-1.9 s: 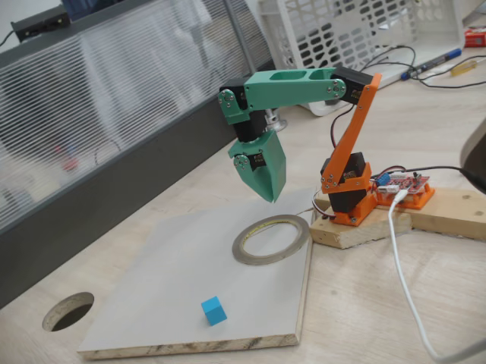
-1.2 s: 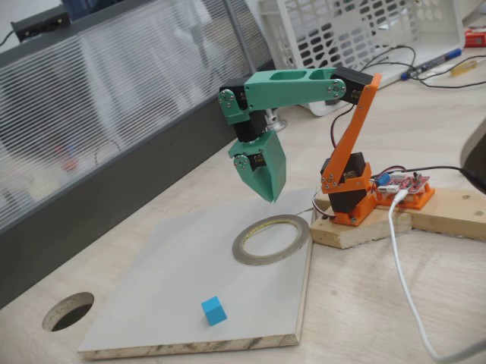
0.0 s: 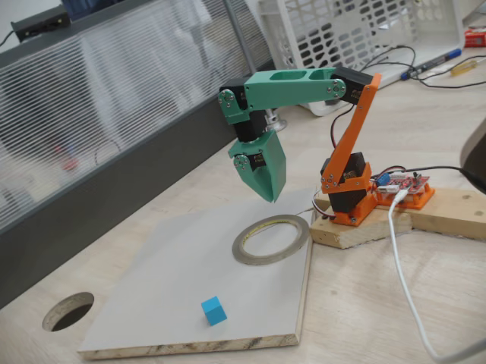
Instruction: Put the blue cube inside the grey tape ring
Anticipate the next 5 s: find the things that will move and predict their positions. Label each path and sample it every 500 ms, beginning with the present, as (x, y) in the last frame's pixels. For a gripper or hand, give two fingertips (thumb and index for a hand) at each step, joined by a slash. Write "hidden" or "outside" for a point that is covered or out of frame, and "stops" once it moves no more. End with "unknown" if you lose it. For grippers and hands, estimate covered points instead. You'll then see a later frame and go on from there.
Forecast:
gripper: (282, 207)/(283, 205) (282, 208)/(283, 206) (299, 236)/(298, 235) (304, 237)/(302, 236) (289, 250)/(287, 249) (222, 286)/(221, 284) (223, 288)/(221, 286) (228, 296)/(227, 294) (228, 296)/(214, 278) (225, 290)/(203, 261) (239, 308)/(214, 276)

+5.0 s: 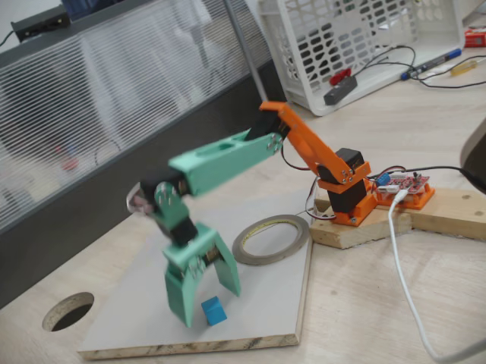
blue cube: (214, 311) (214, 311) (214, 311) (213, 311) (212, 312) (210, 312) (211, 282) (211, 251) (211, 221) (244, 213) (251, 208)
gripper: (239, 308)/(214, 276) (249, 316)/(221, 283) (248, 316)/(221, 283) (236, 340)/(228, 328) (227, 348)/(221, 339) (227, 347)/(221, 339) (187, 304)/(183, 297) (175, 290)/(174, 283) (217, 248)/(218, 241) (256, 238)/(258, 231) (258, 227)/(262, 220)

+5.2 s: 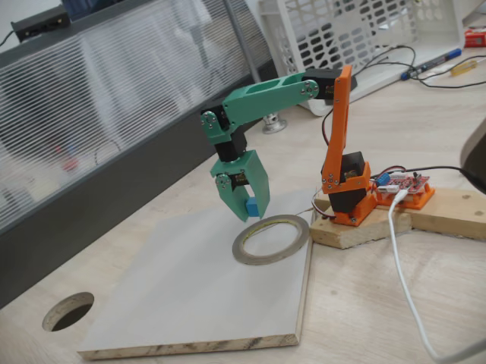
blue cube: (254, 206) (258, 211) (263, 217) (264, 218) (263, 219) (263, 227) stops
gripper: (260, 226)/(265, 219) (277, 232)/(282, 225) (276, 237)/(279, 230) (276, 238)/(279, 231) (276, 238)/(279, 231) (274, 232)/(286, 202) (273, 232)/(286, 201) (236, 212)/(252, 189) (249, 200)/(250, 199) (261, 197)/(262, 197) (262, 197)/(262, 197)

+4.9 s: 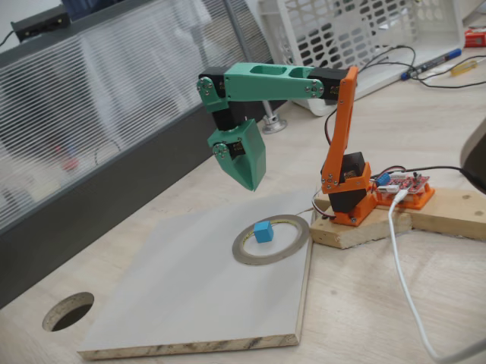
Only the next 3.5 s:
blue cube: (264, 231) (264, 231) (259, 233) (193, 242) (182, 273) (184, 284) (185, 289) (185, 291)
human hand: outside (293, 192)/(267, 202) (274, 224)/(251, 229) (202, 243)/(182, 247) (174, 249)/(176, 269) outside outside outside

